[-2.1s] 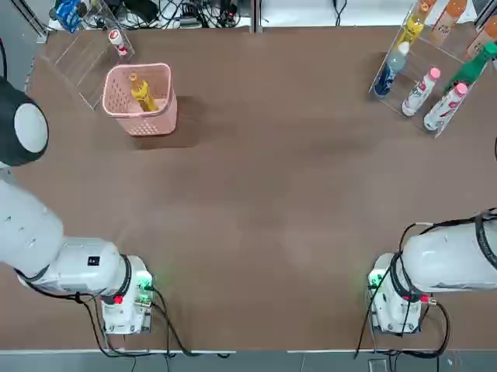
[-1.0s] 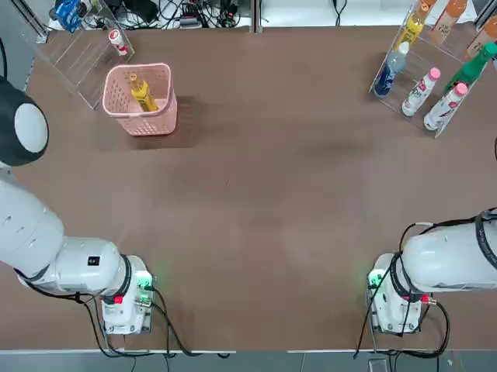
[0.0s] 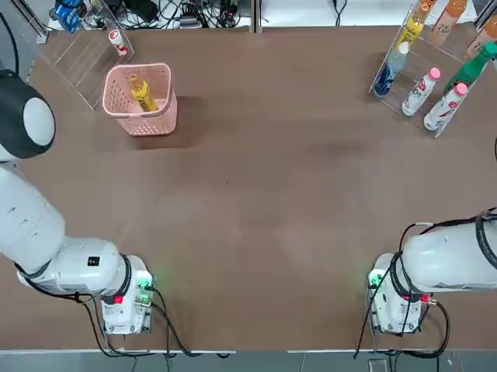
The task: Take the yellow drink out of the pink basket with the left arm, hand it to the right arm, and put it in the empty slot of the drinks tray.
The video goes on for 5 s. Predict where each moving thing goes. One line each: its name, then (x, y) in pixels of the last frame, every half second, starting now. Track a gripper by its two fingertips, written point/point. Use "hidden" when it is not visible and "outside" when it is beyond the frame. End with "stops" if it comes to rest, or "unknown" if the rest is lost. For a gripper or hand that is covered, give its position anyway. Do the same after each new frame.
left gripper: outside outside outside (95, 20)/(120, 12) (105, 32)/(130, 25) (114, 46)/(139, 40) (122, 59)/(145, 53) (125, 69)/(147, 63) (126, 77)/(147, 71) (127, 80)/(146, 74) (128, 81)/(146, 76)

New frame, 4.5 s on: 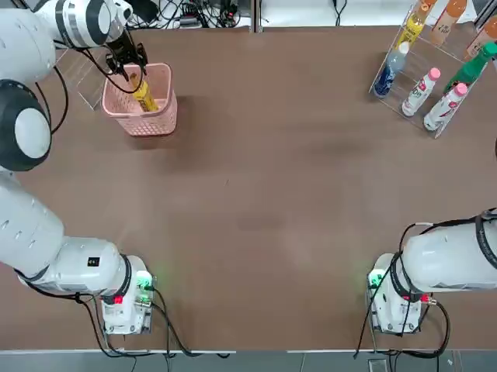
yellow drink bottle: (144, 97) (144, 97) (144, 97) (144, 97) (144, 97) (145, 97) (145, 97) (146, 96) (145, 92) (144, 87) (140, 76)
left gripper: (127, 80)/(146, 74) (128, 81)/(146, 76) (130, 81)/(145, 77) (130, 82)/(145, 77) (130, 82)/(144, 77) (131, 82)/(144, 78) (132, 82)/(143, 78) (132, 81)/(142, 78) (130, 73)/(140, 70) (128, 66)/(138, 63) (123, 52)/(133, 48)

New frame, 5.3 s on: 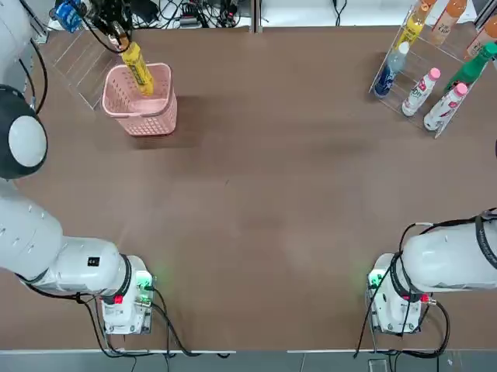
yellow drink bottle: (137, 67) (138, 57) (148, 46) (171, 48) (194, 54) (214, 63) (232, 69) (245, 77) (248, 80) (258, 88) (263, 96)
left gripper: (118, 41)/(129, 37) (119, 29)/(130, 26) (130, 18)/(141, 15) (155, 19)/(165, 16) (181, 27)/(192, 24) (203, 38)/(214, 36) (223, 47)/(234, 45) (239, 57)/(249, 56) (243, 61)/(253, 60) (253, 72)/(263, 71) (259, 81)/(269, 81)

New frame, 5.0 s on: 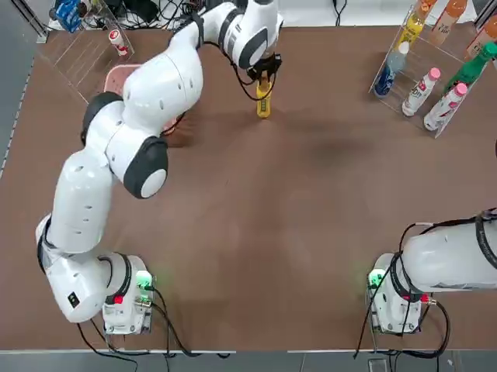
right gripper: outside outside outside outside (315, 26)/(347, 24) (285, 49)/(315, 46) (271, 59)/(299, 57) (263, 64)/(288, 65) (257, 69)/(280, 72) (257, 72)/(276, 75) (258, 74)/(275, 77)

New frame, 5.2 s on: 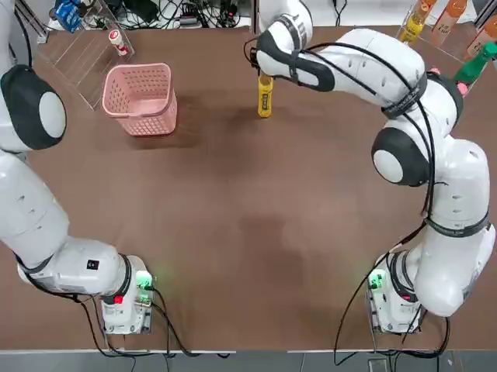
yellow drink bottle: (265, 94) (265, 94) (265, 94) (267, 89) (269, 84) (314, 61) (364, 39) (418, 31) (456, 27) (472, 22) (464, 18)
right gripper: (259, 75)/(274, 77) (260, 77)/(272, 77) (261, 77)/(271, 77) (263, 71)/(273, 72) (265, 65)/(275, 66) (314, 34)/(325, 35) (354, 9)/(365, 11) outside outside outside outside

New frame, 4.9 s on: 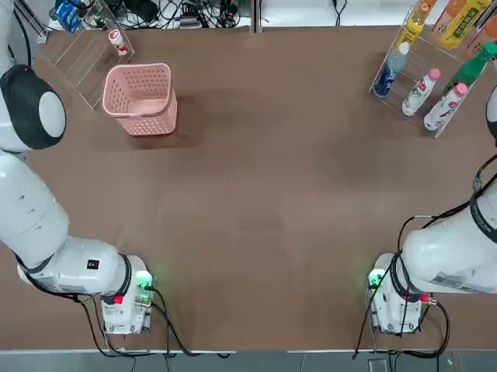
yellow drink bottle: (466, 17) (457, 21) (451, 20) (450, 26) (447, 33) (443, 40) (441, 43) (439, 43) (439, 44) stops
right gripper: outside outside outside outside (460, 5)/(471, 10) (455, 14)/(466, 18) (452, 16)/(462, 22) (449, 17)/(460, 22) (448, 20)/(458, 26) (448, 25)/(458, 31) (448, 26)/(458, 33)

